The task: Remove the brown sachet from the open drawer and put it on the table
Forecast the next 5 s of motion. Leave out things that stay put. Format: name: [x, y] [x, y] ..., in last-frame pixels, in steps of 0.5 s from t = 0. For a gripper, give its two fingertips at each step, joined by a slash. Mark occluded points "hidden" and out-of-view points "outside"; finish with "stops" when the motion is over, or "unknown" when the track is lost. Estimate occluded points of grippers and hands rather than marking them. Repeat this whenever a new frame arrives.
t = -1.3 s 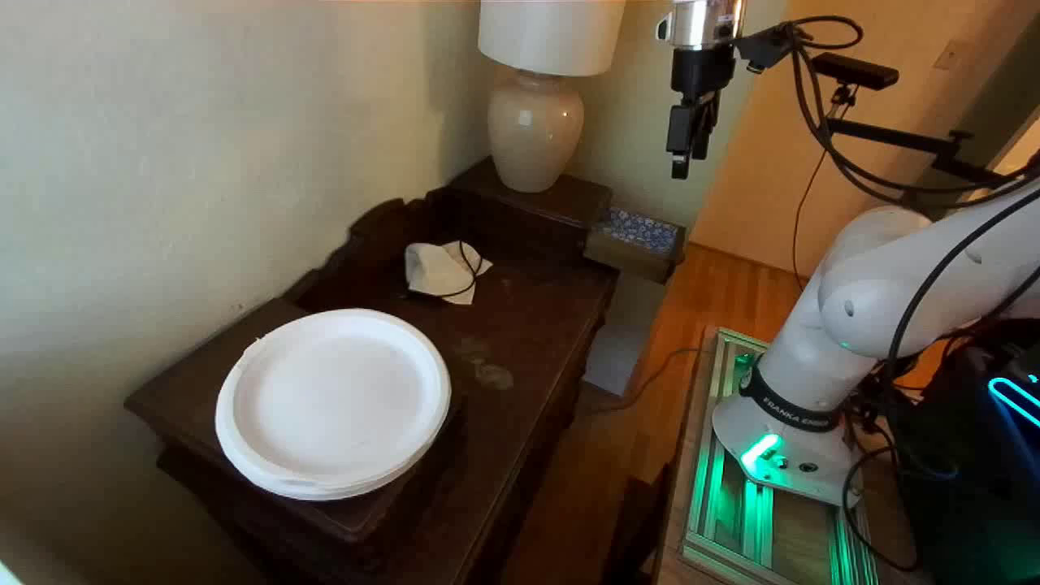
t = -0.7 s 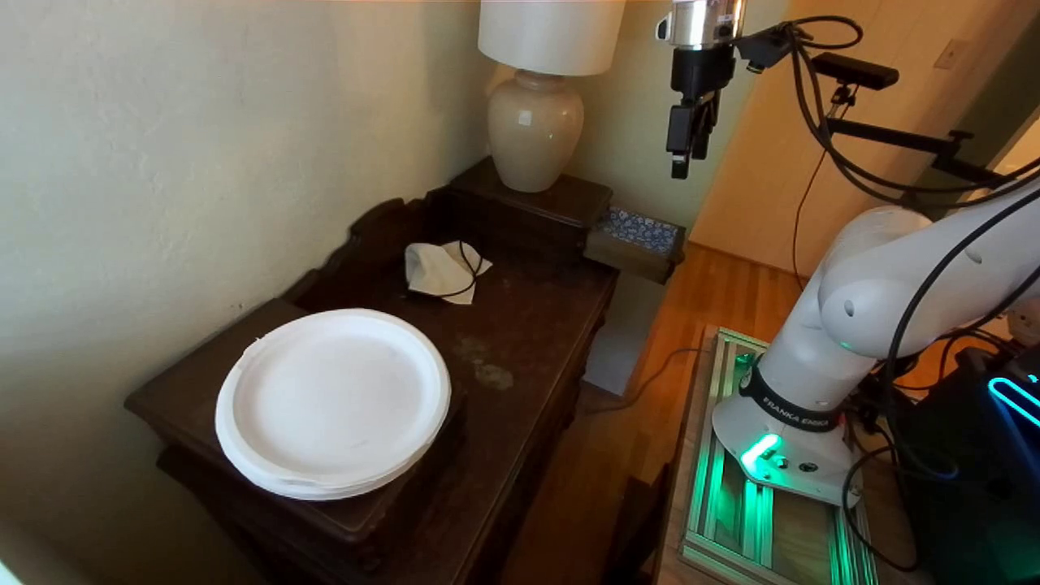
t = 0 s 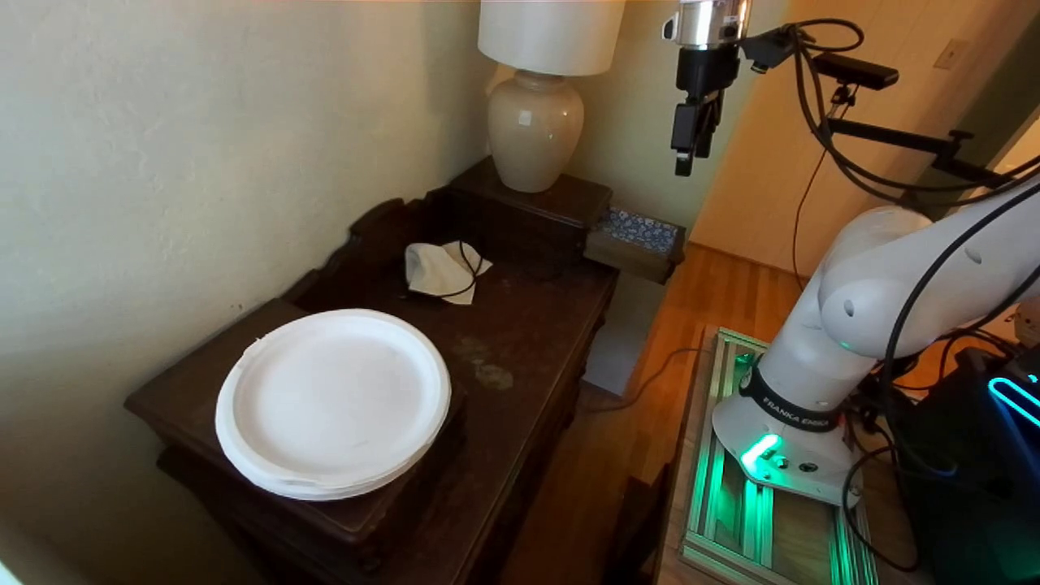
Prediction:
gripper: [702, 155]/[684, 173] [717, 146]/[706, 163] [714, 143]/[703, 162] [696, 152]/[683, 169] [664, 180]/[645, 194] [670, 200]/[646, 206] [668, 204]/[642, 209] [668, 212]/[642, 218] [664, 231]/[646, 237] [652, 239]/[639, 244] [647, 247]/[636, 251]

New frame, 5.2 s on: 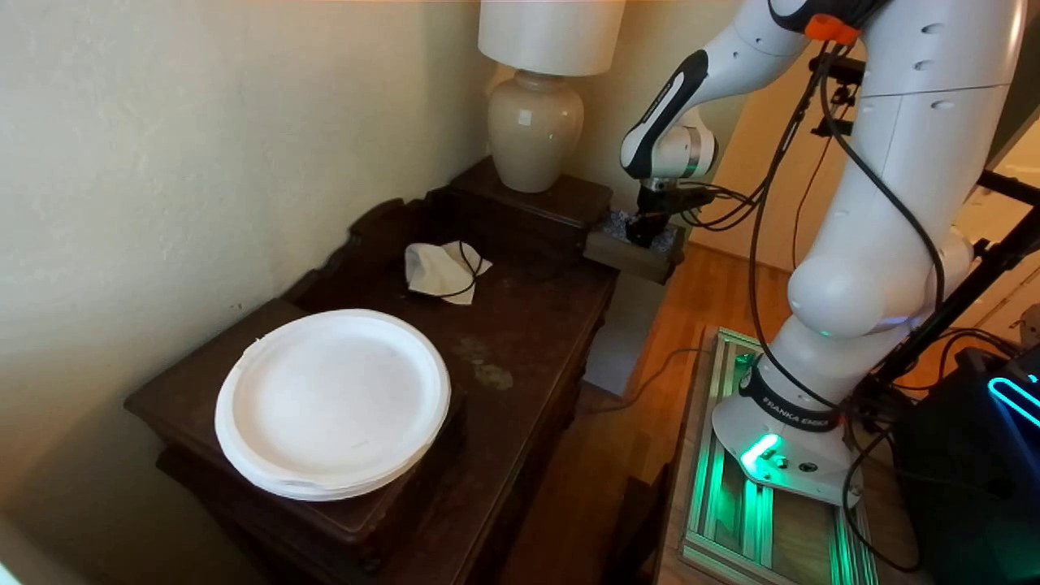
gripper: [646, 250]/[637, 253] [643, 250]/[639, 251] [640, 249]/[639, 249] [644, 231]/[643, 232] [646, 228]/[644, 228] [648, 234]/[632, 236] [647, 246]/[625, 250] [645, 250]/[625, 253] [635, 249]/[628, 250] [633, 248]/[632, 248] [636, 236]/[634, 236]

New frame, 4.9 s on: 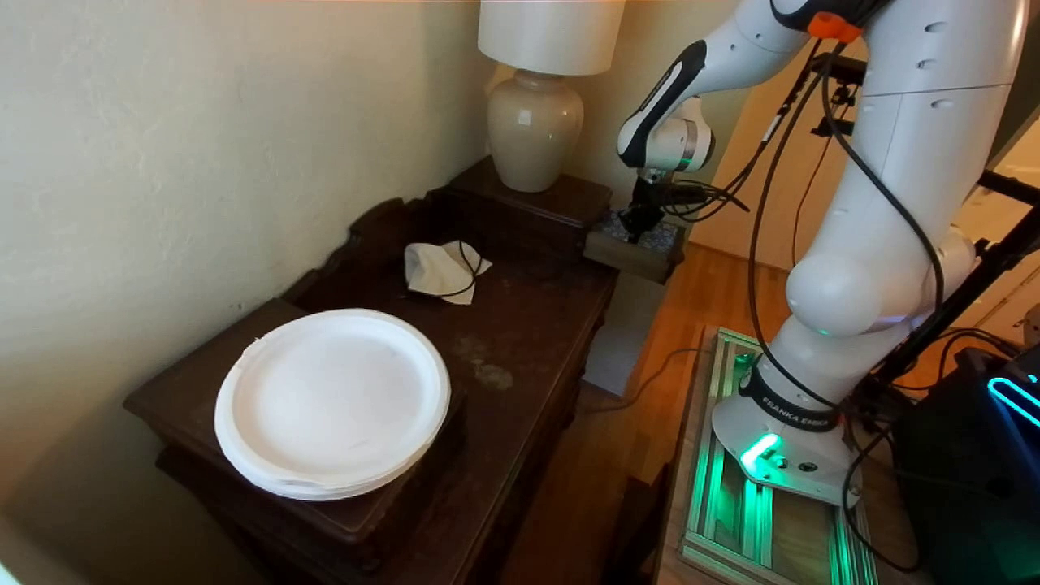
brown sachet: [632, 240] [618, 228] [603, 215] [588, 212] [569, 249] [564, 250] [515, 265] [503, 274] [495, 279] stops
gripper: [634, 243]/[633, 243] [641, 216]/[640, 217] [627, 193]/[626, 193] [582, 211]/[582, 211] [566, 244]/[565, 245] [559, 245]/[559, 246] [514, 258]/[513, 259] [504, 274]/[503, 275] [499, 280]/[496, 282] [499, 266]/[490, 278] [510, 216]/[491, 238]

